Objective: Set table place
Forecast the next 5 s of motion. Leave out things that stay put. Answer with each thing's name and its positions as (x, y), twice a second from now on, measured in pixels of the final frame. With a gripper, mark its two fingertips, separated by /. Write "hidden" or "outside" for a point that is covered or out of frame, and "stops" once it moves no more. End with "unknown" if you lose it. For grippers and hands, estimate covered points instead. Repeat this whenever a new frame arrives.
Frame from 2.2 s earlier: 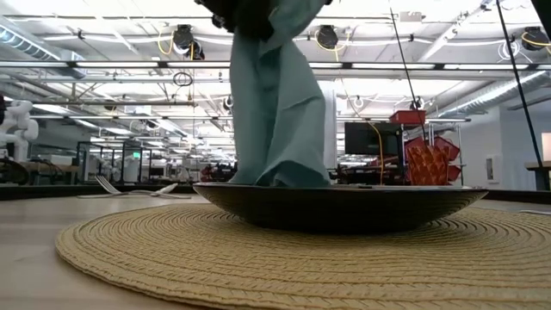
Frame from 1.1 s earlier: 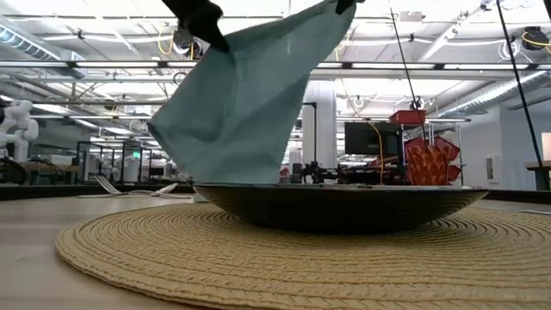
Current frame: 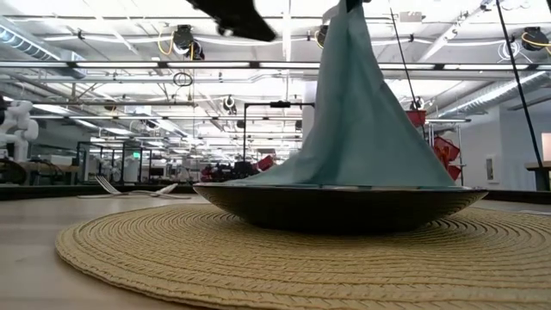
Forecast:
teal cloth napkin: (355, 130) (336, 128) (320, 118) (336, 147) (346, 176) stops
robot's left gripper: (273, 38)/(275, 36) (305, 33)/(314, 32) (270, 40)/(279, 46) outside (213, 62)/(217, 65) (228, 120)/(233, 113) (227, 157)/(235, 139) (220, 169)/(231, 148) (230, 183)/(241, 160) (227, 187)/(239, 166) (222, 195)/(233, 179)
robot's right gripper: (341, 15)/(341, 15) (332, 17)/(332, 17) outside outside outside/(351, 24) (343, 46)/(338, 65) (350, 53)/(340, 69) (366, 97)/(353, 106) (360, 92)/(348, 103) stops

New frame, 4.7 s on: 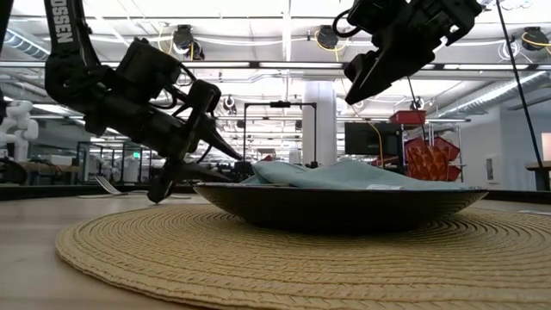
teal cloth napkin: (346, 176) (346, 176) (346, 176) (346, 176) (346, 176) (346, 176) (331, 171) (293, 160) (263, 151) stops
robot's left gripper: (225, 190)/(236, 172) (213, 192)/(225, 181) (193, 167)/(201, 162) (162, 135)/(165, 136) (151, 116)/(152, 116) (151, 110)/(151, 110) (150, 109)/(150, 109) (162, 100)/(160, 98) (181, 104)/(177, 96) (203, 141)/(209, 139) (196, 161)/(206, 166)
robot's right gripper: (361, 92)/(348, 102) (357, 89)/(344, 98) (294, 80)/(289, 95) (228, 145)/(237, 143) (222, 181)/(231, 170) (245, 181)/(249, 173) (240, 164)/(240, 164) (234, 82)/(234, 82) (233, 90)/(233, 90) (230, 88)/(230, 88) (229, 86)/(229, 86)

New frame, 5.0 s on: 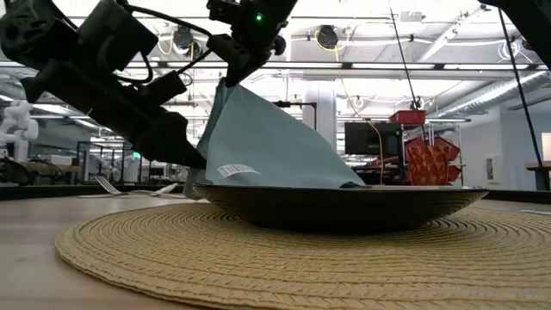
teal cloth napkin: (261, 150) (260, 149) (258, 142) (258, 116) (260, 89) (293, 77) (245, 117) (229, 121) (227, 114) (243, 99) (241, 98)
robot's left gripper: (196, 161)/(206, 166) (198, 167)/(205, 171) (205, 160)/(205, 160) (193, 87)/(193, 87) (199, 18)/(199, 18) outside outside outside outside outside outside
robot's right gripper: (229, 86)/(229, 86) (229, 85)/(229, 85) (234, 89)/(234, 89) (257, 79)/(257, 79) (293, 32)/(293, 32) outside outside outside (276, 20)/(277, 41) (238, 22)/(240, 43) (192, 78)/(199, 89)

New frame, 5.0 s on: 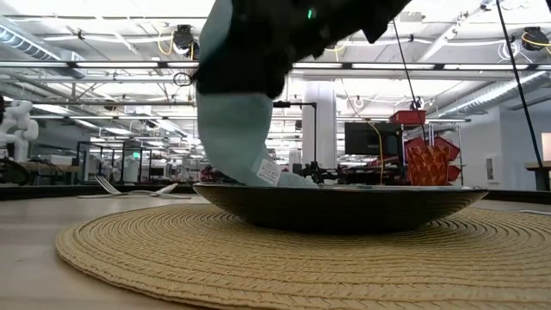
teal cloth napkin: (241, 98) (241, 92) (238, 97) (234, 105) (235, 106) (238, 103) (247, 99) (258, 97) (258, 102) (258, 107) (260, 110)
robot's right gripper: (192, 78)/(199, 89) (253, 139)/(260, 139) (267, 90)/(272, 90) (209, 38)/(214, 45) (264, 102)/(270, 100) (266, 85)/(271, 84) (268, 91)/(273, 90) (285, 107)/(288, 105) (254, 75)/(258, 76) (197, 77)/(206, 81) (216, 104)/(242, 104)

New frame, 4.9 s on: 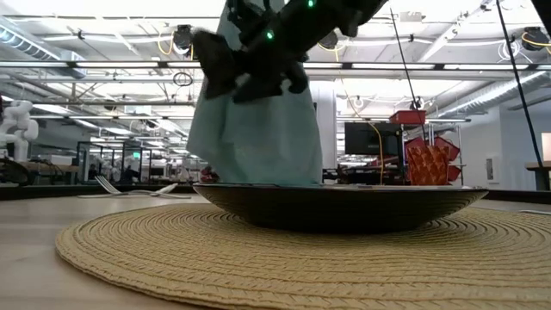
teal cloth napkin: (258, 110) (265, 108) (271, 106) (268, 106) (259, 107) (260, 106) (267, 101) (260, 100) (259, 103) (292, 88) (323, 78)
robot's right gripper: (207, 97)/(233, 100) (237, 110)/(260, 107) (271, 106)/(292, 99) (271, 83)/(295, 77) (283, 88)/(304, 84) (270, 84)/(295, 85) (268, 92)/(291, 91) (261, 89)/(285, 89) (269, 92)/(270, 91) outside outside

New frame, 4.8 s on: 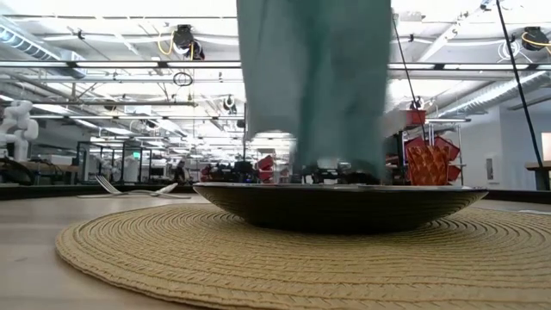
teal cloth napkin: (317, 76) (333, 81) (349, 86) (359, 113) (357, 172) (370, 184) stops
robot's left gripper: outside outside outside outside (242, 63)/(243, 67) (222, 88)/(213, 82) (184, 116)/(164, 111) (186, 158)/(174, 177) (193, 149)/(180, 168) (203, 178)/(198, 202) (215, 176)/(214, 195)
robot's right gripper: outside outside outside (402, 1)/(402, 1) (394, 60)/(405, 60) (411, 62)/(421, 64) (507, 71)/(492, 94) outside/(536, 158) outside/(540, 147) outside/(534, 139) outside/(527, 129)

